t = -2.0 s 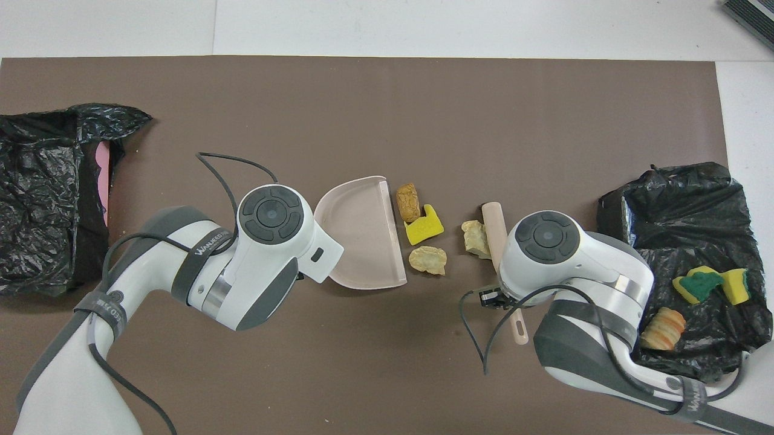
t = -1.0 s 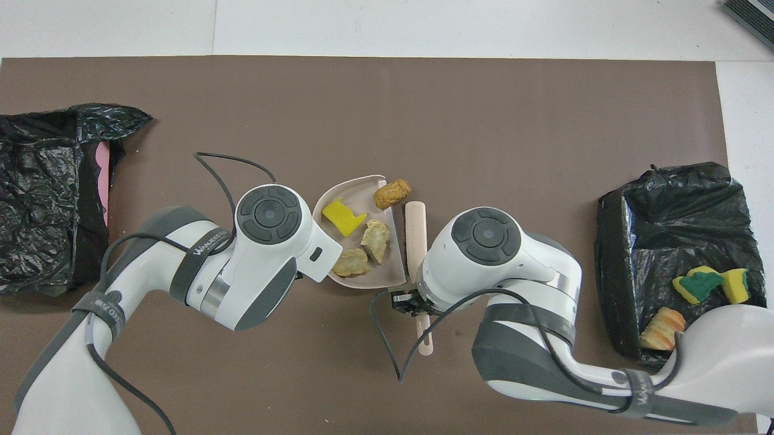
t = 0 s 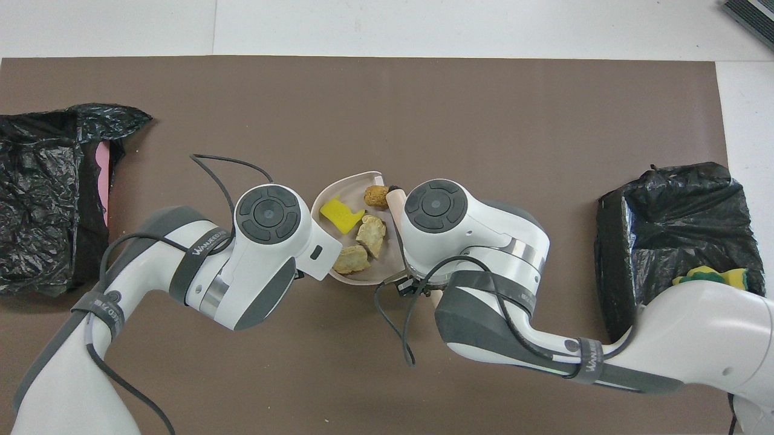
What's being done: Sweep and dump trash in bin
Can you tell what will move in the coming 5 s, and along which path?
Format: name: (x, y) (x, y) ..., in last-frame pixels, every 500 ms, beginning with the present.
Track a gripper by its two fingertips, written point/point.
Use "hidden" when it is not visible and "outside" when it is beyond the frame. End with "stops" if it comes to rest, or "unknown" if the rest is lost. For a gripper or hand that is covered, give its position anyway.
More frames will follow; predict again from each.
pale pink dustpan: (352, 231) (351, 230) (350, 229) (346, 228) (342, 225) (330, 214) (301, 189) (231, 173) (97, 171) (13, 189) (0, 193)
beige hand brush: (417, 254) (438, 239) (444, 234) (417, 255) (438, 282) (467, 318) (463, 330) (466, 326) (467, 322) (459, 310) (461, 292)
yellow sponge piece: (341, 215) (340, 215) (338, 215) (333, 216) (327, 215) (314, 206) (287, 183) (219, 166) (88, 167) hidden hidden
brown nugget: (382, 196) (377, 201) (373, 205) (366, 204) (357, 202) (344, 191) (318, 166) (253, 149) (127, 145) (19, 159) hidden
pale bread chunk: (351, 260) (351, 259) (350, 258) (348, 260) (346, 260) (335, 249) (307, 228) (239, 214) (114, 218) (17, 237) hidden
croissant piece: (371, 234) (371, 234) (370, 234) (368, 234) (365, 233) (353, 222) (326, 199) (261, 184) (136, 183) (21, 200) hidden
robot's left gripper: (294, 252)/(291, 237) (294, 252)/(290, 237) (293, 251)/(290, 237) (290, 250)/(286, 235) (289, 249)/(285, 235) (274, 238)/(269, 224) (244, 215)/(240, 200) (164, 197)/(160, 181) (24, 209)/(19, 192) outside outside
robot's right gripper: (437, 286)/(425, 291) (446, 294)/(433, 297) (468, 259)/(456, 264) (413, 295)/(401, 298) (466, 308)/(452, 310) (475, 353)/(460, 353) (468, 366)/(453, 365) (472, 361)/(458, 360) (474, 357)/(459, 357) (465, 345)/(450, 344) (467, 328)/(453, 327)

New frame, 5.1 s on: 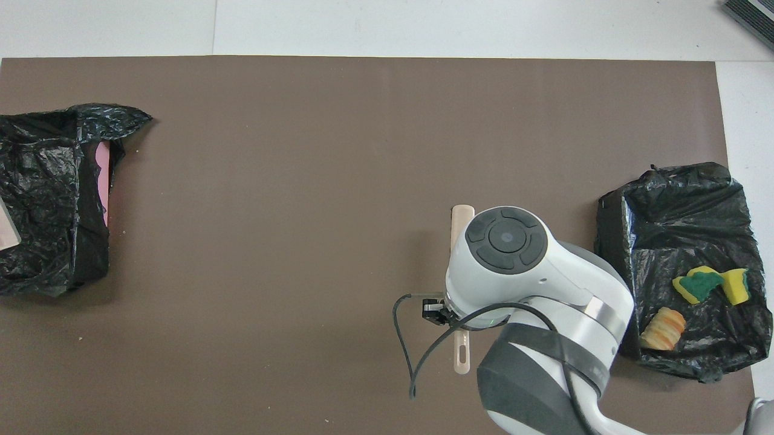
pale pink dustpan: (0, 193) hidden hidden hidden hidden (62, 152) (146, 134) (201, 107) (278, 82) (326, 83) (367, 105)
beige hand brush: (462, 288) (456, 279) (456, 274) (454, 270) (450, 267) (435, 272) (405, 309) (399, 338) (395, 350) stops
pale bread chunk: hidden hidden (12, 251) (9, 254) (3, 260) (0, 263) (0, 263) (0, 263) hidden (0, 263) (0, 263)
robot's left gripper: outside outside outside outside outside outside (107, 191)/(91, 181) (172, 165)/(155, 159) (264, 136)/(247, 132) (322, 135)/(306, 133) (360, 157)/(345, 155)
robot's right gripper: (467, 323)/(453, 322) (461, 315)/(447, 314) (457, 313)/(442, 313) (463, 306)/(448, 306) (459, 305)/(445, 304) (439, 305)/(425, 304) (409, 349)/(395, 349) (410, 373)/(396, 373) (402, 384)/(389, 385) (406, 386)/(392, 386) (414, 386)/(387, 386)

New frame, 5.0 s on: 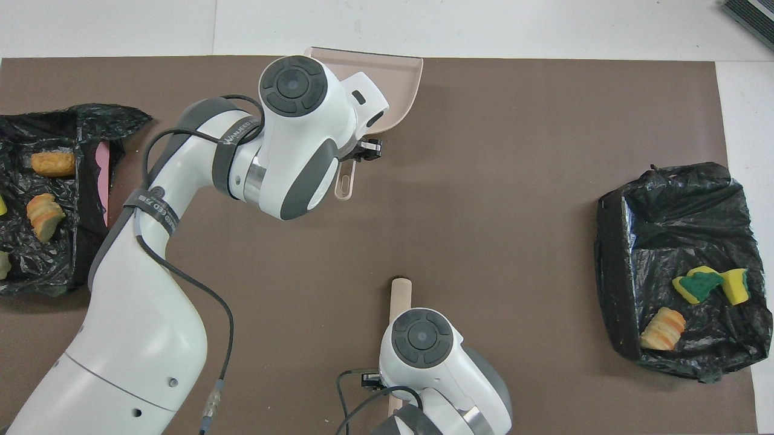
pale pink dustpan: (365, 103) (382, 130) (391, 147) (394, 152) stops
robot's left gripper: (357, 154)/(342, 152) (380, 175)/(365, 174) (389, 194)/(374, 192) (397, 195)/(361, 191) (313, 175)/(264, 176) (223, 185)/(165, 182) (122, 199)/(46, 197) (68, 206)/outside (66, 211)/outside (43, 212)/outside (38, 219)/outside
robot's right gripper: (413, 386)/(388, 386) (420, 370)/(373, 371) (456, 300)/(406, 299) (521, 232)/(467, 231) (608, 197)/(548, 193) (701, 203)/(631, 197) outside/(699, 205) outside/(716, 201) outside/(723, 199) outside/(721, 199) outside/(734, 199)

